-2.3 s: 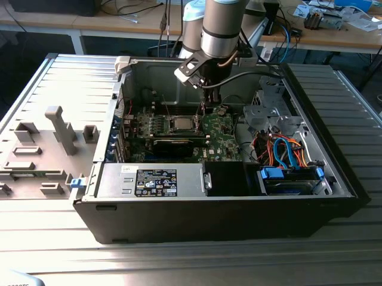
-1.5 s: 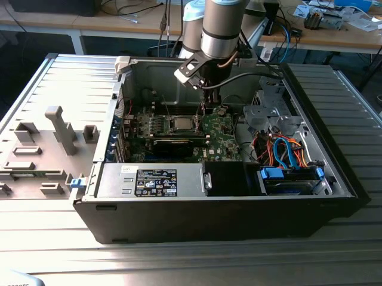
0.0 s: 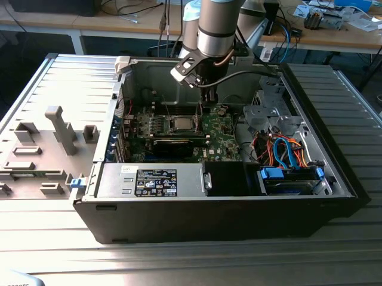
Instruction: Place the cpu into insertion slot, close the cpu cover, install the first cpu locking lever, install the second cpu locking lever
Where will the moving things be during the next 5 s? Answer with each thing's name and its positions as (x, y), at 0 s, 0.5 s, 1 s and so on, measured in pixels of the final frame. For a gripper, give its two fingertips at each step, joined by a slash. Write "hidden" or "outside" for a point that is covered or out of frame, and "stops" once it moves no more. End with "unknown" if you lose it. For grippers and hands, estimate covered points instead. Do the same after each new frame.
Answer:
metal cpu cover: (198, 114) (195, 116) (191, 118) (188, 121) (185, 123) stops
gripper: (205, 112)/(205, 112) (202, 112)/(202, 111) (201, 112)/(201, 111) (199, 112)/(199, 112) (198, 112)/(198, 112) (198, 112)/(198, 112) (193, 112)/(193, 112) (187, 112)/(187, 112) (183, 112)/(183, 112) (180, 112)/(180, 112) (176, 112)/(176, 112)

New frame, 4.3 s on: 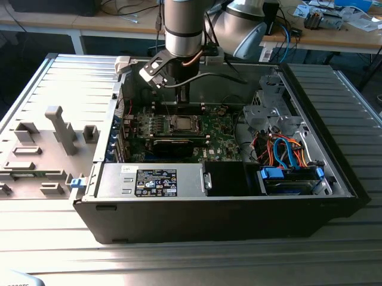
gripper: (181, 112)/(181, 112) (178, 112)/(178, 112) (174, 113)/(174, 112) (171, 113)/(171, 113) (169, 113)/(169, 113) (166, 113)/(166, 113) (161, 113)/(161, 113) (163, 115)/(163, 115) (171, 117)/(171, 117) (172, 118)/(172, 118) (172, 120)/(172, 120)

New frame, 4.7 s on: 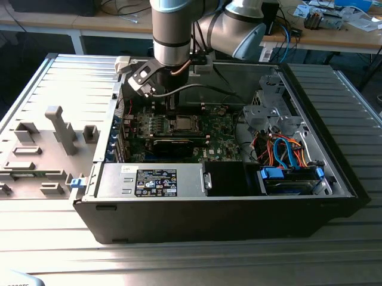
gripper: (172, 119)/(172, 119) (172, 121)/(172, 121) (172, 125)/(172, 125) (172, 126)/(172, 125) (172, 123)/(172, 123) (175, 123)/(175, 122) (180, 122)/(180, 121) (180, 118)/(180, 118) stops

